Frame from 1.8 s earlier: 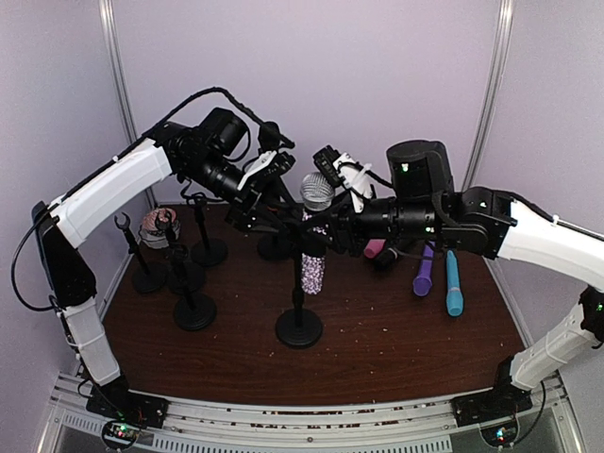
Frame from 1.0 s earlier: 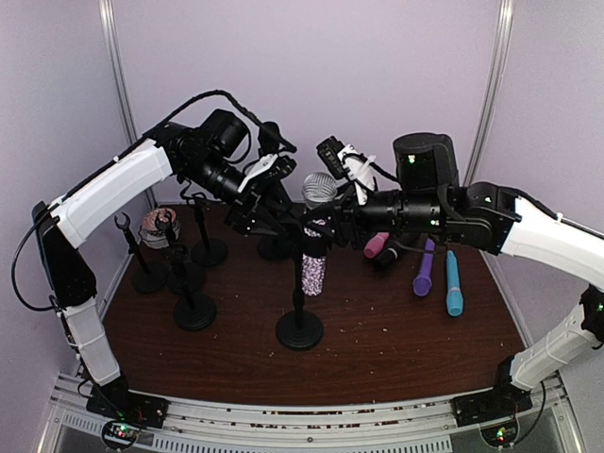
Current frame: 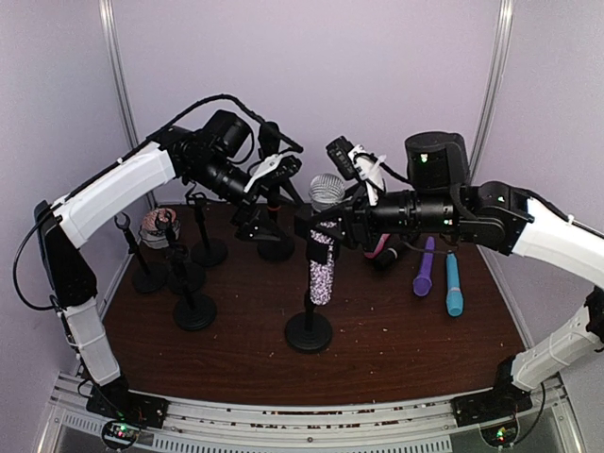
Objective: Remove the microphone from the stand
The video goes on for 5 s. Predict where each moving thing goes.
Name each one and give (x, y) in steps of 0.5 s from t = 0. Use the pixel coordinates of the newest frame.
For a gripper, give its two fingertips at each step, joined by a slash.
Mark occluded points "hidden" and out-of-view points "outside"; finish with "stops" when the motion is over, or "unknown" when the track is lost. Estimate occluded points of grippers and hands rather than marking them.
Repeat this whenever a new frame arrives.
glittery microphone with silver head: (324, 238) (308, 245) (308, 245) (308, 246) (310, 246) (318, 244) (315, 239) (315, 232) (314, 231) (314, 231) (318, 224)
robot's left gripper: (303, 209)/(289, 243) (304, 217)/(288, 247) (300, 228)/(285, 251) (302, 229)/(286, 254) (299, 232)/(288, 249) (310, 227)/(298, 246) (299, 225)/(292, 242) (296, 220)/(291, 243) (295, 212)/(281, 244) (295, 226)/(281, 252) (293, 228)/(284, 245)
robot's right gripper: (309, 222)/(319, 209) (294, 235)/(300, 218) (295, 233)/(301, 216) (296, 233)/(301, 216) (295, 235)/(300, 218) (311, 229)/(316, 211) (307, 224)/(332, 191) (303, 221)/(321, 203) (299, 223)/(309, 209) stops

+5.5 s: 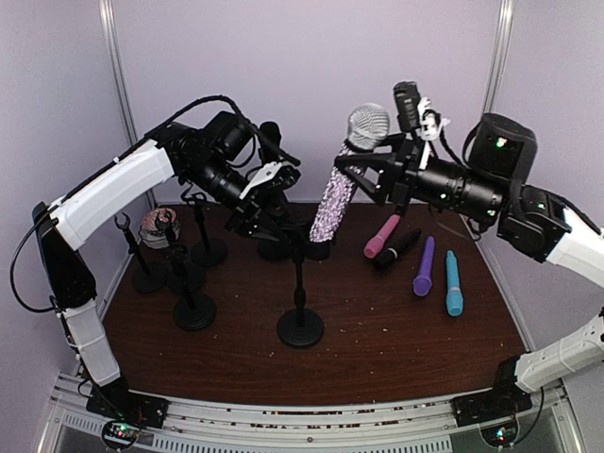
glittery microphone with silver head: (345, 172) (406, 182) (411, 259) (409, 260) (408, 261) (406, 263) (406, 266) hidden (411, 269) stops
pink microphone: (381, 236) (381, 236) (381, 236) (381, 236) (381, 236) (378, 235) (353, 224) (334, 213) (323, 205) stops
black microphone with silver band: (396, 249) (396, 249) (396, 249) (396, 249) (394, 249) (388, 246) (379, 242) stops
light blue microphone: (453, 284) (453, 284) (453, 284) (453, 284) (453, 284) (455, 285) (470, 294) (480, 298) (490, 301) (499, 305) (511, 308)
robot's left gripper: (296, 226)/(287, 242) (297, 210)/(284, 246) (265, 212)/(259, 249) (253, 225)/(253, 258) (254, 226)/(257, 257) (255, 228)/(257, 259) (257, 229)/(260, 259) (254, 223)/(258, 248) (253, 225)/(256, 249) (249, 227)/(252, 252) (250, 231)/(252, 254)
robot's right gripper: (338, 158)/(349, 146) (400, 165)/(415, 167) (410, 235)/(424, 239) (412, 236)/(424, 242) (411, 235)/(424, 242) (410, 235)/(426, 243) (395, 212)/(415, 218) (349, 284)/(369, 267) (293, 302)/(311, 286) (287, 293)/(298, 286) (291, 289)/(301, 284)

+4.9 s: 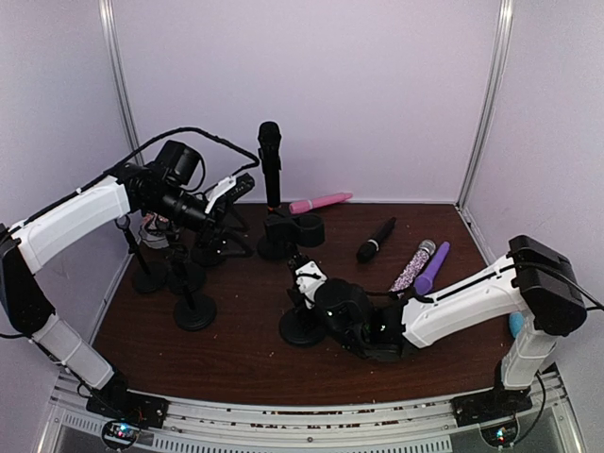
black stand with wide ring holder: (298, 280) (313, 227) (299, 215) (294, 213) (290, 200) (285, 186) (285, 181) (285, 180) (284, 180) (272, 171) (273, 172)
light blue microphone: (510, 308) (521, 313) stops
robot's left gripper: (249, 229)/(251, 253) (264, 246)/(263, 266) (277, 259)/(275, 272) (278, 263)/(277, 266) (276, 254)/(273, 257) (274, 249)/(270, 252) (271, 235)/(269, 238) (271, 235)/(269, 239) (271, 237)/(269, 240) (263, 233)/(258, 235) (267, 233)/(263, 235)
robot's right gripper: (290, 291)/(299, 286) (296, 242)/(306, 239) (281, 228)/(290, 226) (277, 225)/(286, 224) (268, 211)/(275, 209) (271, 207)/(278, 200) (274, 205)/(295, 204) (268, 202)/(277, 203) (272, 204)/(278, 204) (260, 189)/(260, 189) (262, 193)/(259, 195)

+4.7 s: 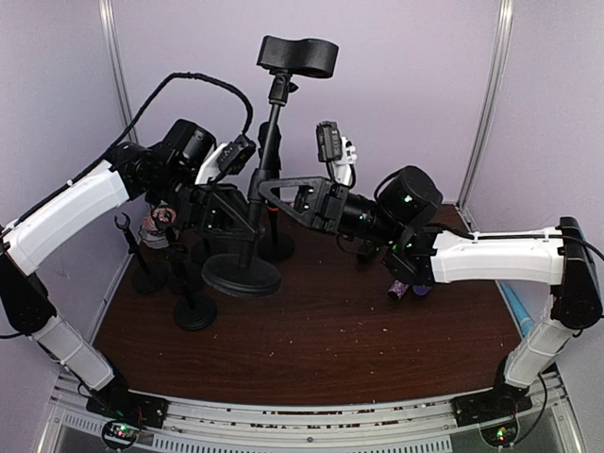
black stand with wide ring holder: (265, 167) (273, 176) (265, 192) (261, 200) (250, 250) (239, 272) (234, 275) (232, 277) (234, 276) (239, 273) (237, 258)
robot's left gripper: (261, 234)/(256, 235) (266, 228)/(262, 230) (264, 223)/(261, 225) (267, 221)/(259, 230) (210, 194)/(215, 216) (203, 203)/(211, 225) (199, 201)/(209, 224) (199, 205)/(203, 233) (195, 205)/(199, 234) stops
robot's right gripper: (259, 188)/(257, 188) (265, 199)/(273, 199) (263, 199)/(280, 198) (257, 198)/(261, 198) (255, 238)/(256, 238) (236, 260)/(257, 252) (228, 260)/(251, 261) (223, 272)/(239, 278) (225, 274)/(235, 280) (232, 276)/(237, 278) (231, 272)/(236, 271)

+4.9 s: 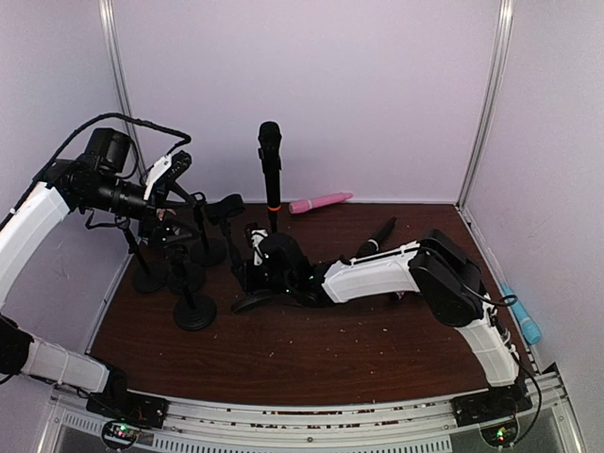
black stand with wide ring holder: (239, 256) (226, 273) (231, 277) (232, 274) (231, 273) (234, 285) (236, 298) (232, 304) (227, 309) (229, 309) (232, 293)
robot's left gripper: (195, 205)/(199, 234) (189, 202)/(197, 232) (199, 213)/(208, 236) (207, 213)/(213, 231) (212, 220)/(216, 228) (222, 227)/(225, 235) (251, 244)/(252, 255) (232, 255)/(231, 282) (214, 248)/(216, 285) (186, 200)/(193, 233) (186, 202)/(193, 235)
robot's right gripper: (233, 269)/(239, 269) (223, 278)/(229, 274) (237, 285)/(243, 281) (230, 274)/(237, 270) (232, 279)/(238, 276) (219, 291)/(238, 281) (237, 294)/(268, 276) (256, 329)/(271, 309) (239, 359)/(249, 343) (224, 350)/(233, 337) (226, 323)/(235, 314)

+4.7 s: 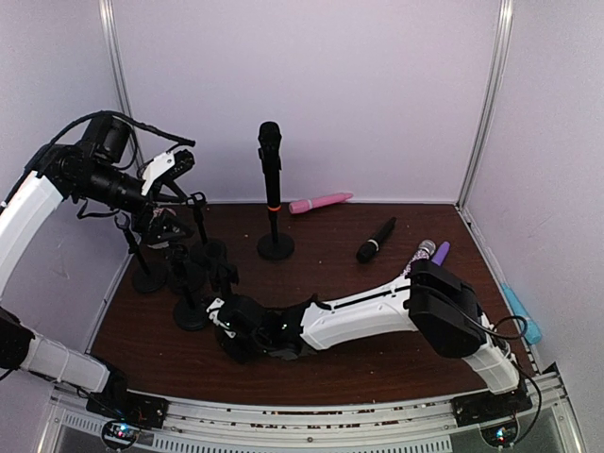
black stand with wide ring holder: (230, 306) (233, 282) (235, 262) stops
black microphone with orange ring: (271, 165) (271, 165) (271, 165) (271, 165) (271, 165) (271, 165) (272, 164) (286, 175) (303, 194) (312, 211) (317, 217)
black stand with small clip: (274, 213) (274, 213) (274, 213) (274, 213) (274, 213) (274, 213) (274, 213) (287, 230) (300, 250) (305, 263) (305, 264)
robot's left gripper: (186, 200)/(192, 233) (189, 204)/(196, 235) (194, 208)/(203, 236) (195, 206)/(206, 230) (195, 205)/(206, 228) (195, 206)/(206, 229) (196, 208)/(207, 231) (208, 206)/(218, 225) (221, 199)/(229, 215) (240, 206)/(243, 226) (259, 193)/(261, 214)
robot's right gripper: (225, 338)/(234, 328) (223, 311)/(232, 303) (223, 302)/(240, 290) (239, 274)/(273, 254) (280, 175)/(318, 166) (260, 176)/(294, 165) (265, 166)/(281, 162) (278, 176)/(293, 170) (300, 204)/(313, 194) (305, 222)/(323, 204) (309, 213)/(336, 196)

